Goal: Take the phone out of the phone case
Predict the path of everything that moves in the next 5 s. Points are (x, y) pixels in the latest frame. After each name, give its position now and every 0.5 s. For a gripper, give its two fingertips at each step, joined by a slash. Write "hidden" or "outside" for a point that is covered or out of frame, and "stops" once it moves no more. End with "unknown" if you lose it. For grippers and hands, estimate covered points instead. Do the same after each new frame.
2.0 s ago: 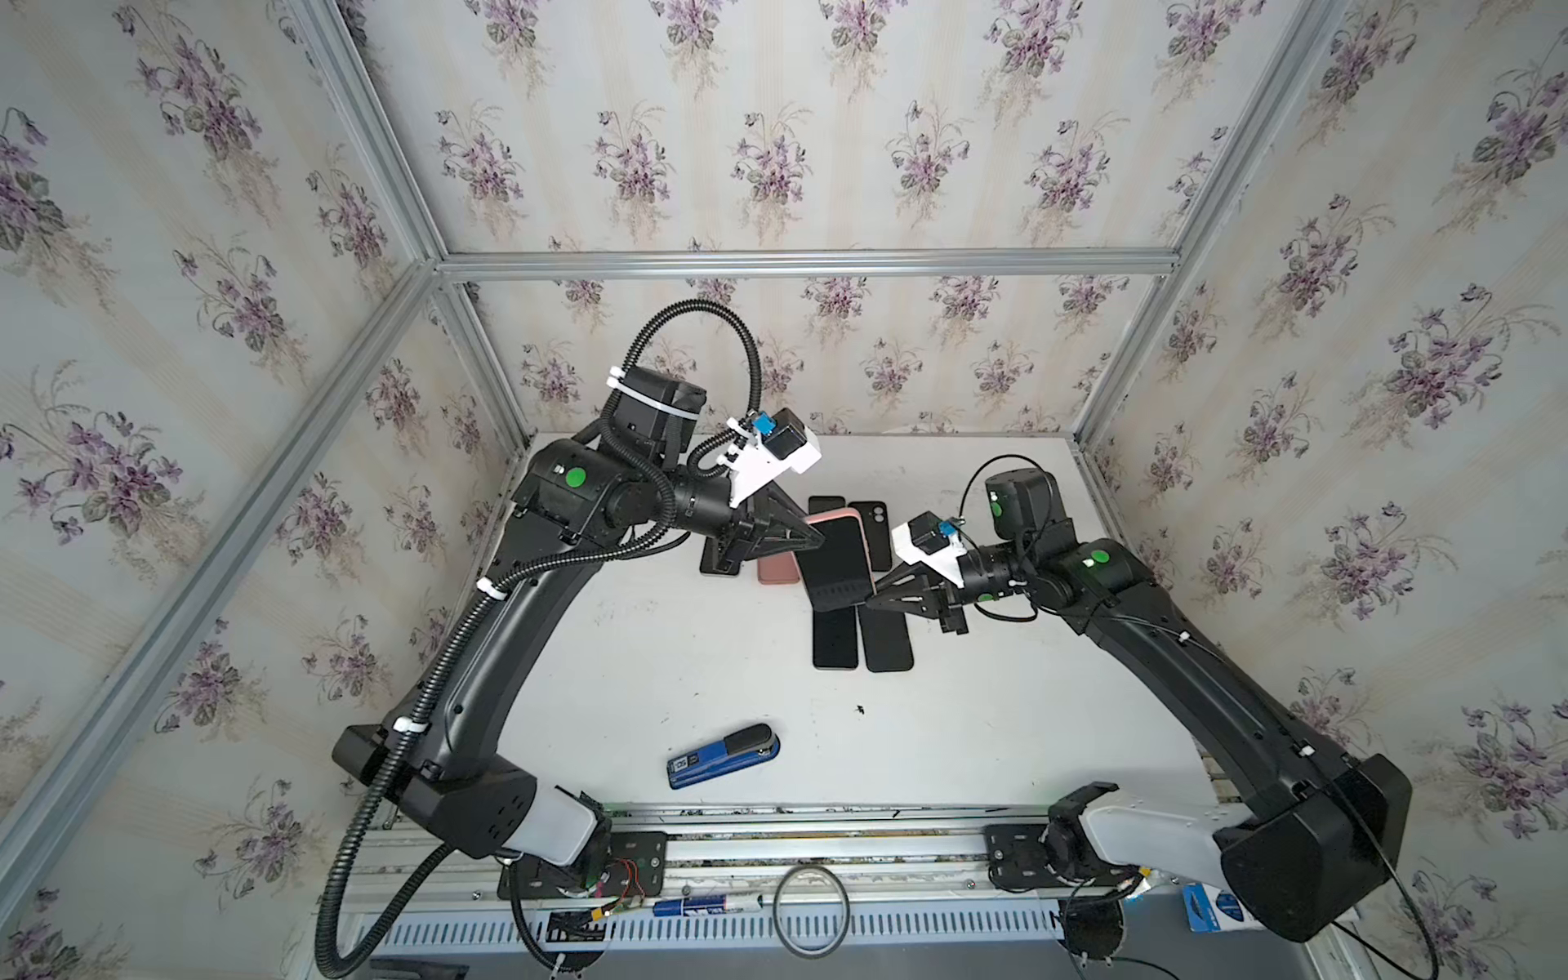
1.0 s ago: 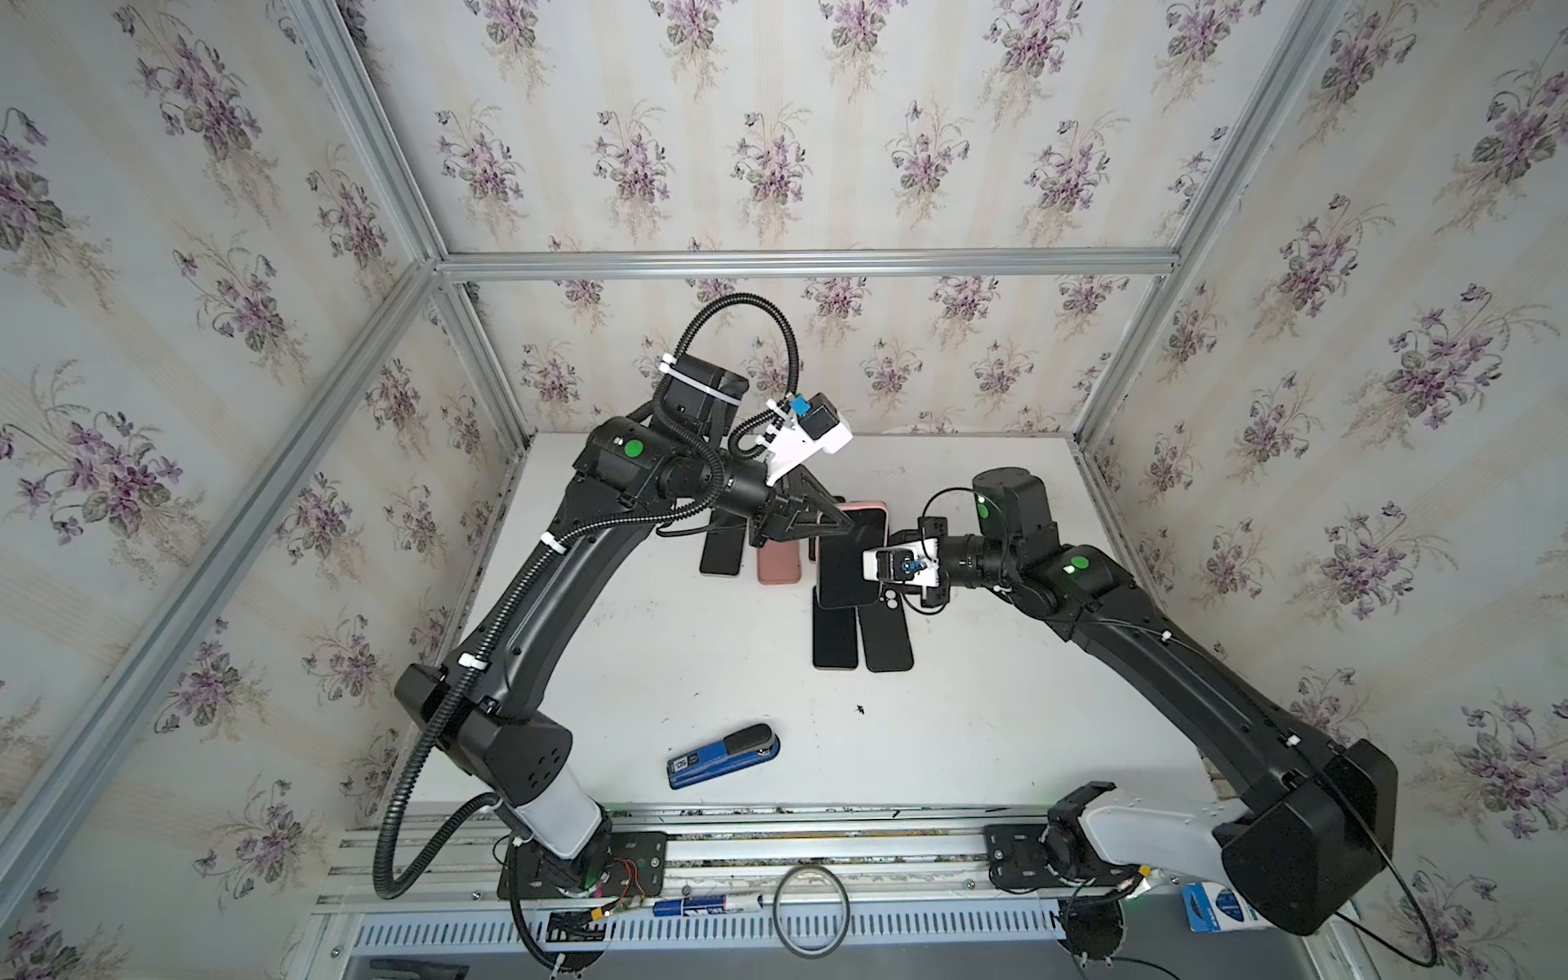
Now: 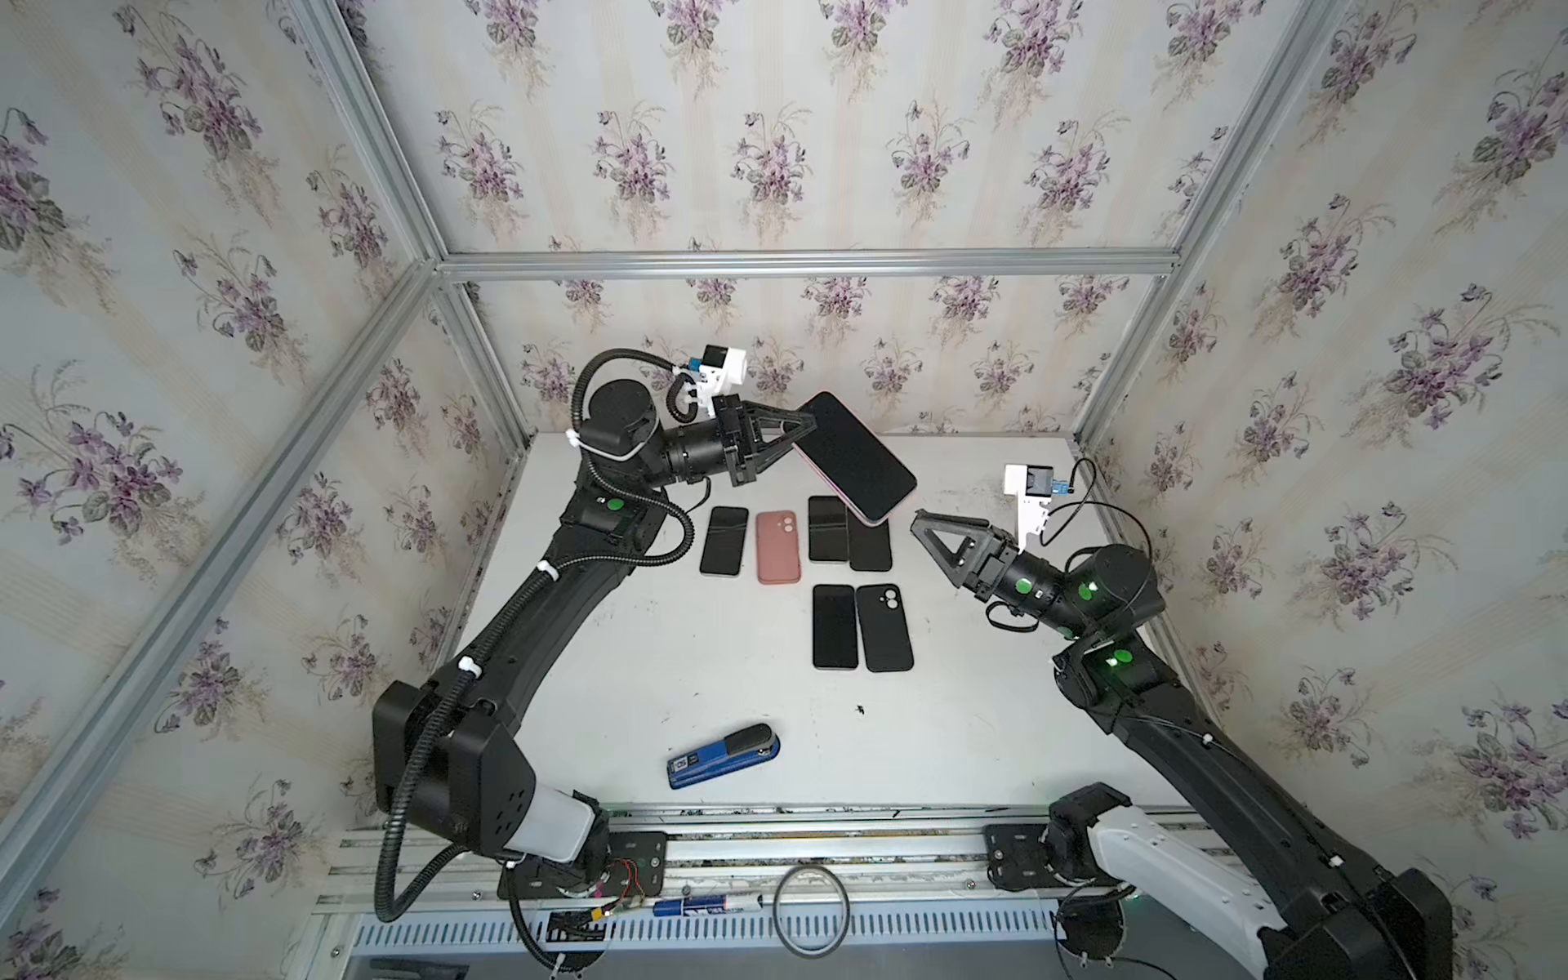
black smartphone: (855, 458) (860, 453) (862, 453) (866, 457) (867, 470) (859, 508) (863, 534) (865, 537) hidden hidden hidden
pink phone case: (855, 461) (860, 456) (862, 456) (866, 458) (867, 472) (859, 511) (863, 536) (865, 539) hidden hidden (860, 549)
robot's left gripper: (812, 425)/(813, 421) (817, 421)/(817, 418) (819, 422)/(819, 418) (824, 425)/(824, 421) (825, 439)/(825, 435) (821, 485)/(829, 453) (780, 487)/(813, 467) (831, 538)/(884, 584) (848, 543)/(891, 593) (859, 538)/(897, 580) (861, 543)/(882, 567)
robot's right gripper: (914, 523)/(917, 517) (907, 508)/(903, 505) (910, 505)/(904, 500) (906, 503)/(900, 499) (903, 502)/(902, 501) (897, 538)/(896, 539) (898, 554)/(898, 556) (897, 559)/(897, 561) stops

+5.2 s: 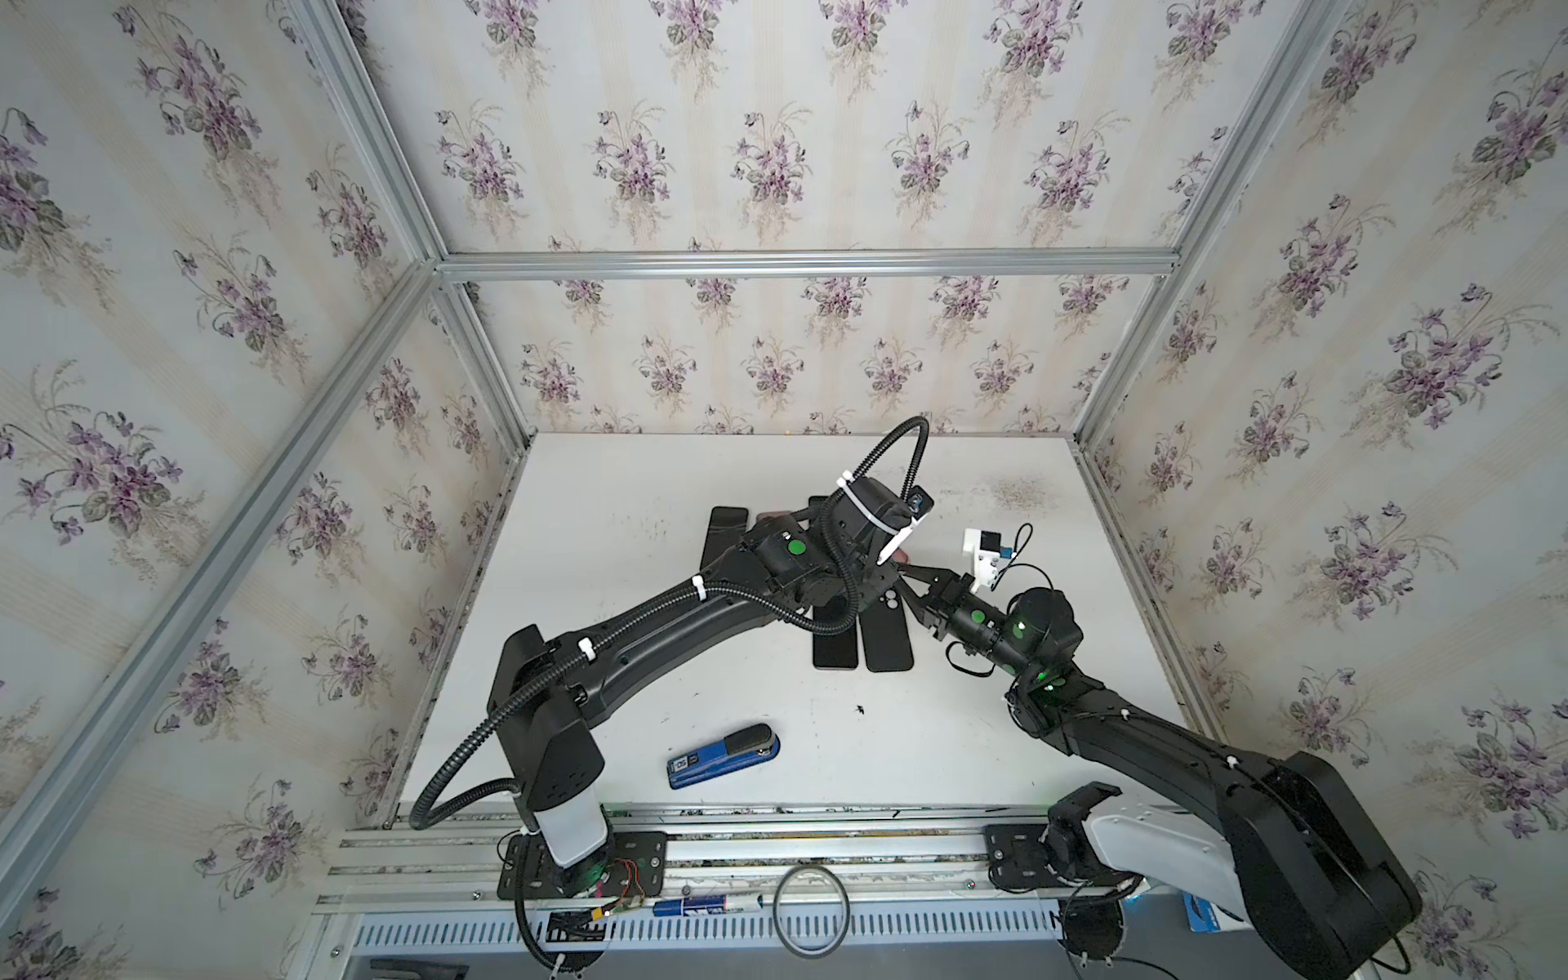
pink phone case: (860, 549) (858, 554) (860, 586) (852, 596) (841, 599) (832, 588) (828, 588) (810, 609) (795, 625) (783, 634) (782, 639)
robot's left gripper: (862, 545)/(878, 563) (865, 555)/(869, 560) (816, 561)/(819, 566) (738, 618)/(740, 624) (737, 626)/(738, 632) (741, 627)/(743, 644) (724, 600)/(738, 656) (704, 538)/(766, 573) (687, 584)/(748, 606) stops
robot's right gripper: (888, 568)/(888, 570) (887, 571)/(886, 573) (889, 595)/(890, 597) (890, 612)/(891, 615) (869, 611)/(870, 614) (862, 596)/(862, 599) (867, 598)/(867, 601) (840, 621)/(842, 623) (814, 632)/(818, 634) (800, 644)/(804, 646) (793, 654)/(797, 656)

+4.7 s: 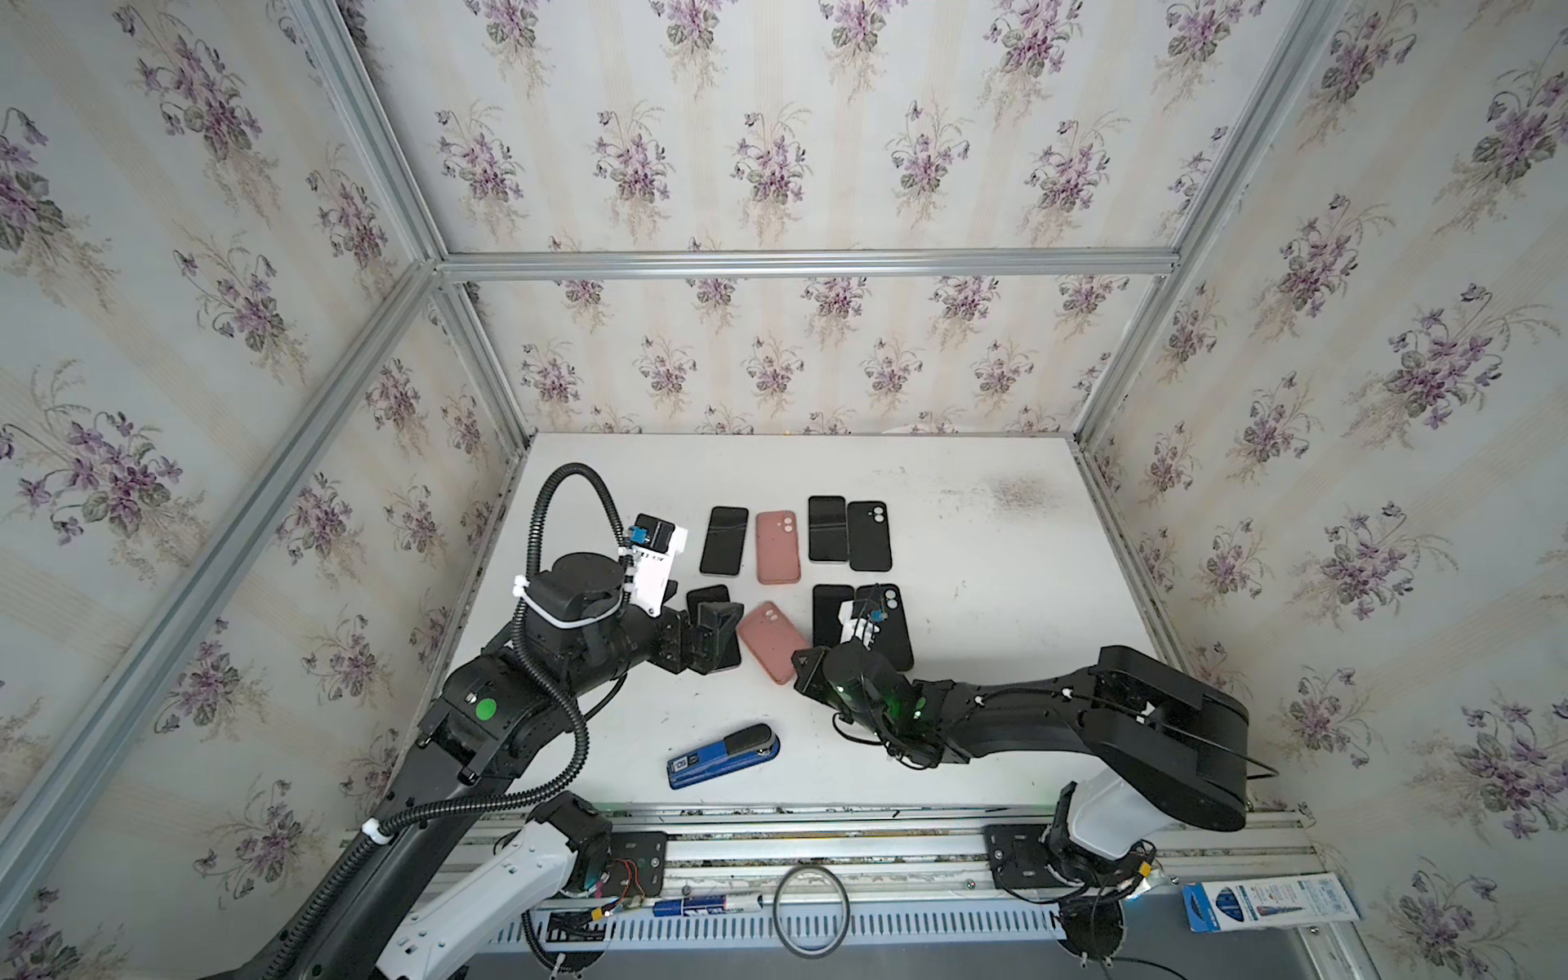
robot's left gripper: (679, 585)/(741, 608) (680, 589)/(742, 610) (680, 603)/(742, 619) (663, 620)/(725, 619) (645, 637)/(700, 615) (653, 644)/(706, 624) (660, 641)/(712, 623) (666, 639)/(716, 622) (678, 633)/(727, 618) (692, 637)/(741, 623) (675, 627)/(728, 611)
robot's right gripper: (793, 655)/(797, 657) (804, 651)/(808, 654) (786, 654)/(797, 663) (790, 677)/(817, 696) (795, 656)/(819, 653) (786, 646)/(802, 641) (787, 637)/(797, 635) (805, 621)/(809, 621) (799, 617)/(817, 619) (806, 596)/(839, 603) (898, 603)/(938, 615)

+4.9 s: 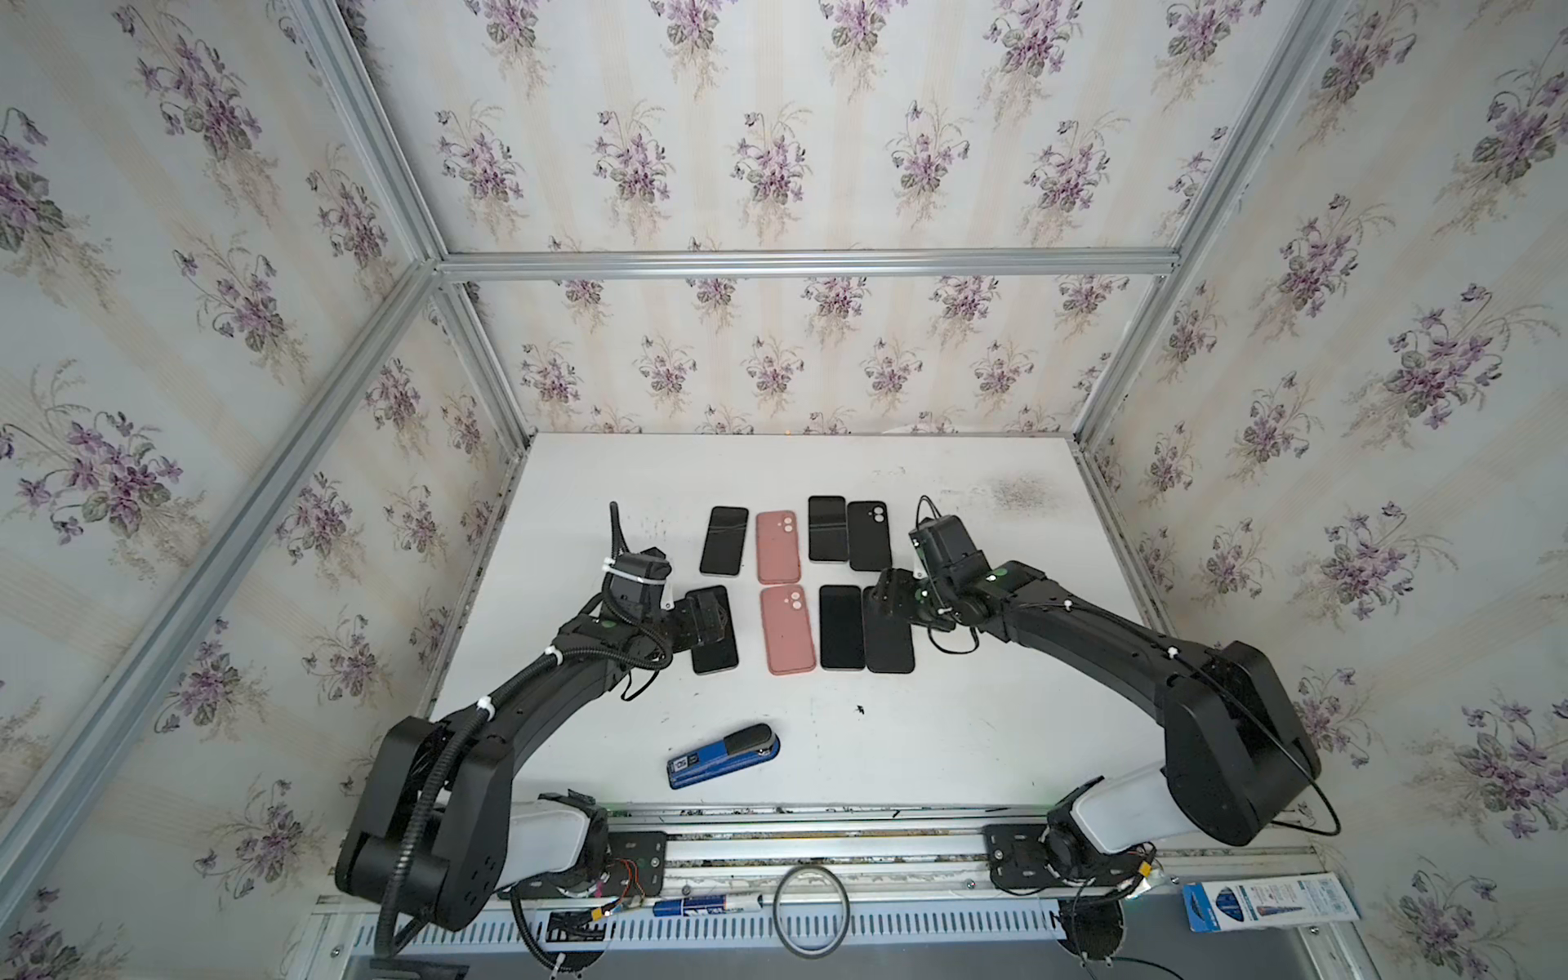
robot's left gripper: (672, 634)/(725, 618) (689, 622)/(741, 607) (703, 621)/(753, 609) (705, 607)/(756, 595) (678, 620)/(731, 604) (701, 614)/(752, 601) (701, 617)/(751, 601) (718, 632)/(767, 615) (686, 599)/(736, 580) (677, 543)/(726, 527) (688, 545)/(734, 526)
robot's right gripper: (873, 596)/(912, 607) (909, 623)/(946, 639) (893, 605)/(926, 620) (883, 595)/(912, 611) (882, 596)/(910, 611) (881, 597)/(908, 612) (877, 599)/(902, 616) (864, 601)/(892, 617) (885, 604)/(925, 622) (899, 553)/(939, 571) (877, 536)/(913, 555)

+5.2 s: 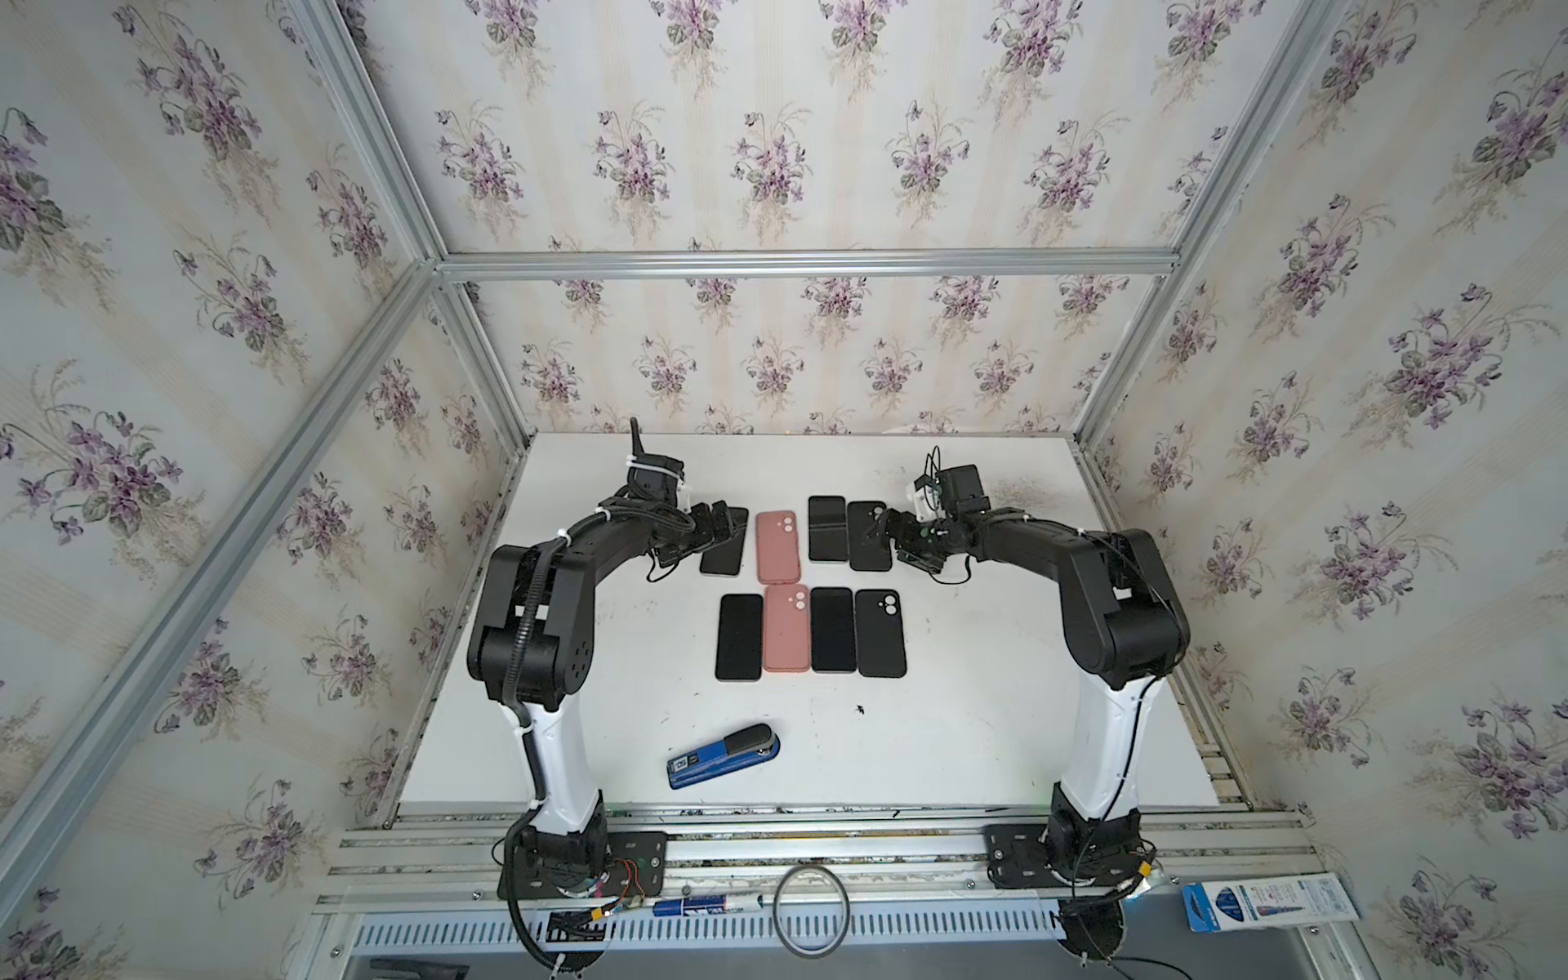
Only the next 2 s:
robot's left gripper: (692, 549)/(738, 530) (714, 553)/(760, 536) (716, 546)/(760, 527) (571, 532)/(639, 520) (592, 579)/(653, 580)
robot's right gripper: (864, 538)/(899, 555) (850, 533)/(884, 549) (857, 537)/(895, 555) (962, 548)/(1022, 548) (978, 584)/(1038, 585)

